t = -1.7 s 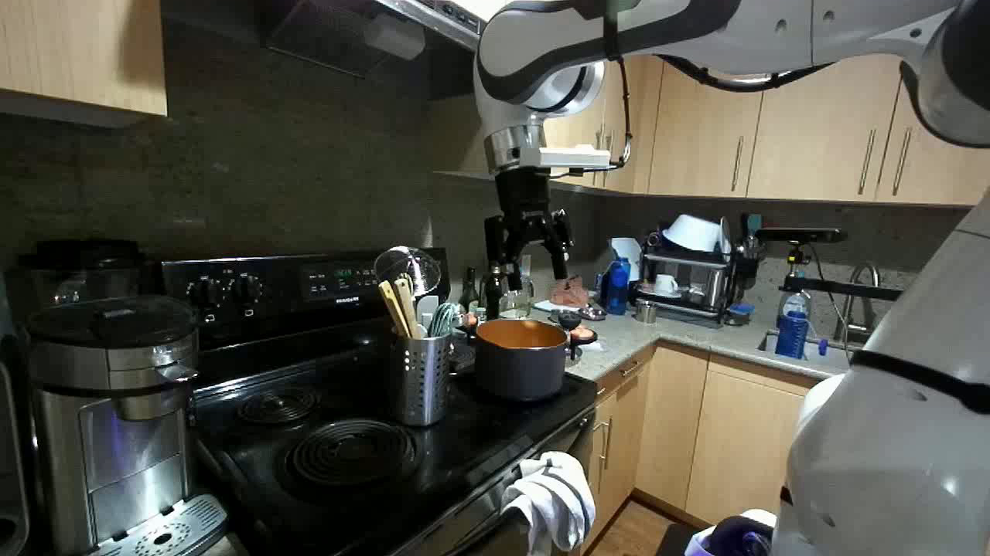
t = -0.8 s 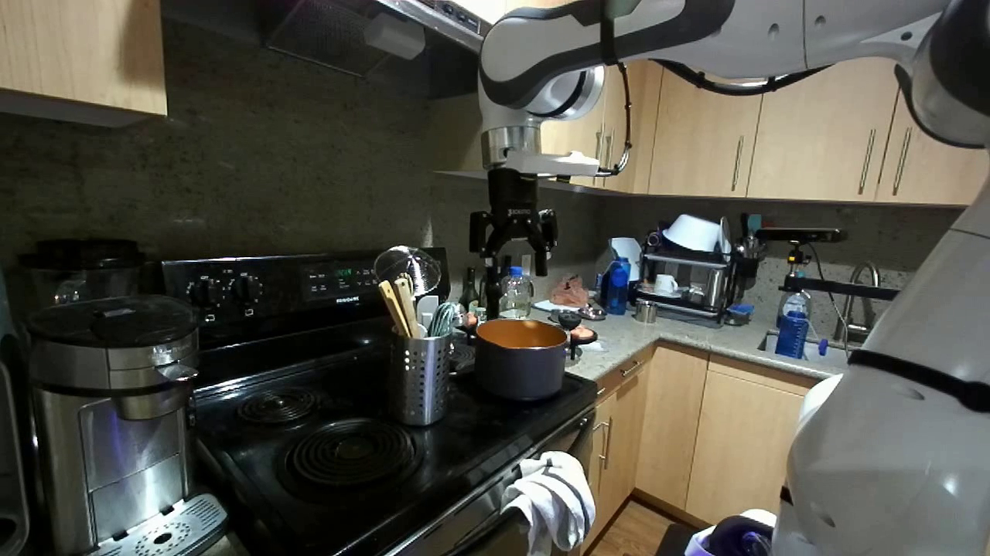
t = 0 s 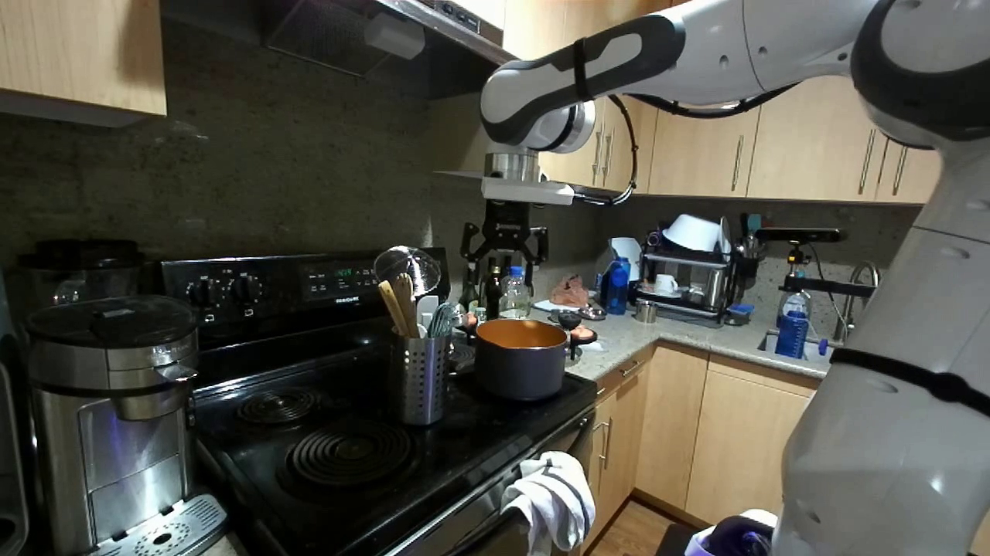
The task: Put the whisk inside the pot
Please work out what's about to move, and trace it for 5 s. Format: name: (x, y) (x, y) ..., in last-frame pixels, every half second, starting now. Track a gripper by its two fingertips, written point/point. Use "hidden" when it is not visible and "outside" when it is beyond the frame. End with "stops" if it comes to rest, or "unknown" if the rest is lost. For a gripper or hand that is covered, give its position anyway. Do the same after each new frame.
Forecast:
teal whisk: (435, 352) (435, 352) (435, 352) (435, 352) (435, 352) (435, 352) (435, 352) (433, 348) (432, 326) (434, 301) (445, 261)
gripper: (524, 285)/(477, 283) (526, 287)/(478, 285) (514, 292)/(468, 288) (496, 307)/(452, 304) (474, 304)/(431, 300) (468, 315)/(425, 313) (456, 319)/(429, 318) (442, 316)/(437, 316) (435, 300)/(432, 300) (442, 266)/(438, 265) (455, 227)/(451, 226)

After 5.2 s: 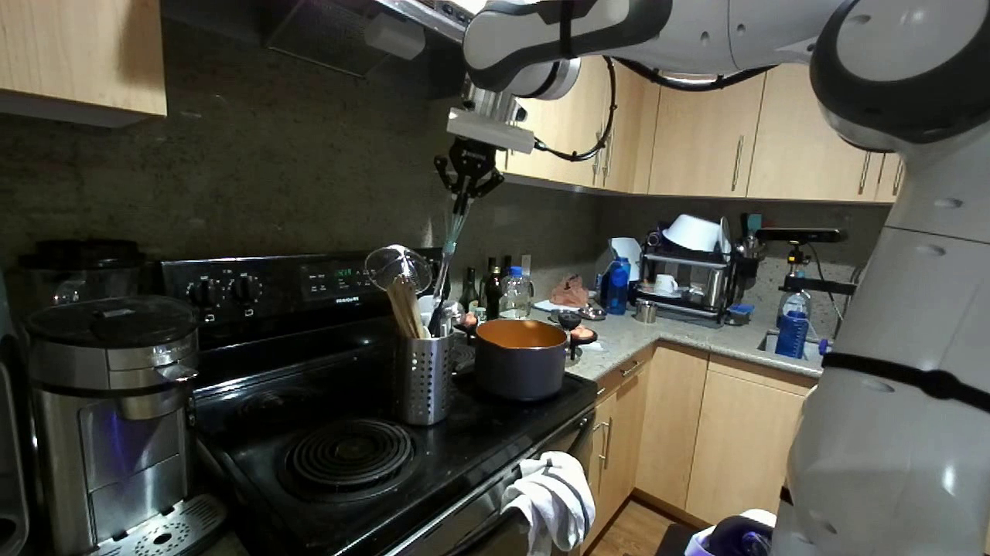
teal whisk: (450, 246) (479, 245) (508, 245) (537, 246) (563, 269) (570, 293) (569, 302) (564, 301) (540, 306) (516, 311) (503, 314)
gripper: (459, 212)/(456, 211) (483, 189)/(479, 189) (513, 188)/(510, 188) (536, 210)/(533, 210) (555, 236)/(552, 236) (561, 265)/(557, 265) (557, 273)/(554, 274) (557, 269)/(554, 269) (546, 250)/(543, 250) (521, 263)/(518, 262) (503, 286)/(499, 285)

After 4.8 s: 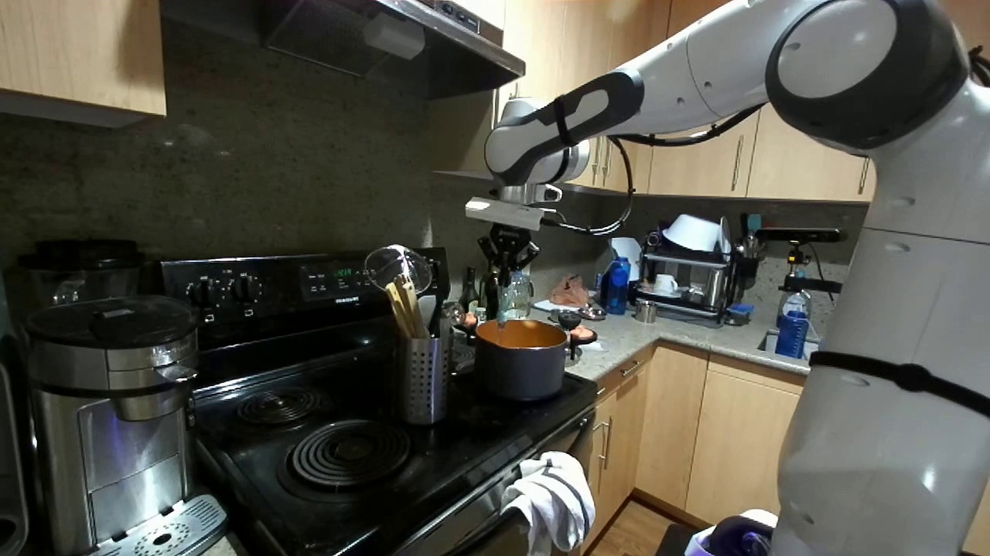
teal whisk: (501, 314) (505, 314) (509, 315) (512, 316) (511, 320) (510, 322) (510, 326) (510, 329) (510, 333) (517, 343) (523, 349)
gripper: (506, 284)/(503, 283) (507, 281)/(504, 280) (521, 281)/(518, 280) (524, 285)/(521, 283) (525, 288)/(522, 287) (523, 289)/(521, 288) (521, 301)/(518, 300) (518, 301)/(516, 300) (521, 307)/(519, 306) (530, 310)/(519, 306) (540, 297)/(518, 287)

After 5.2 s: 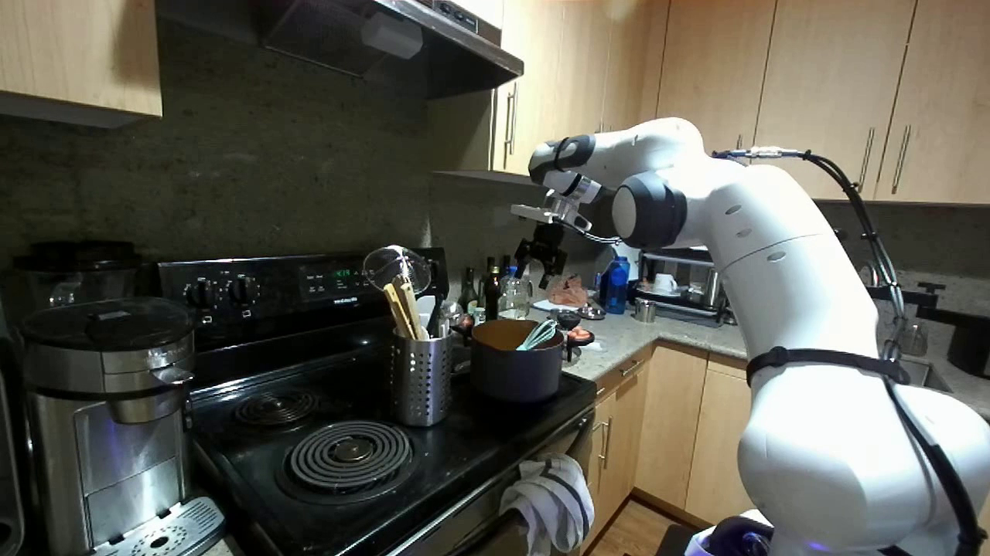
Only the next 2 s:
gripper: (541, 288)/(519, 278) (552, 261)/(526, 250) (550, 248)/(521, 239) (531, 264)/(498, 255) (518, 298)/(482, 288)

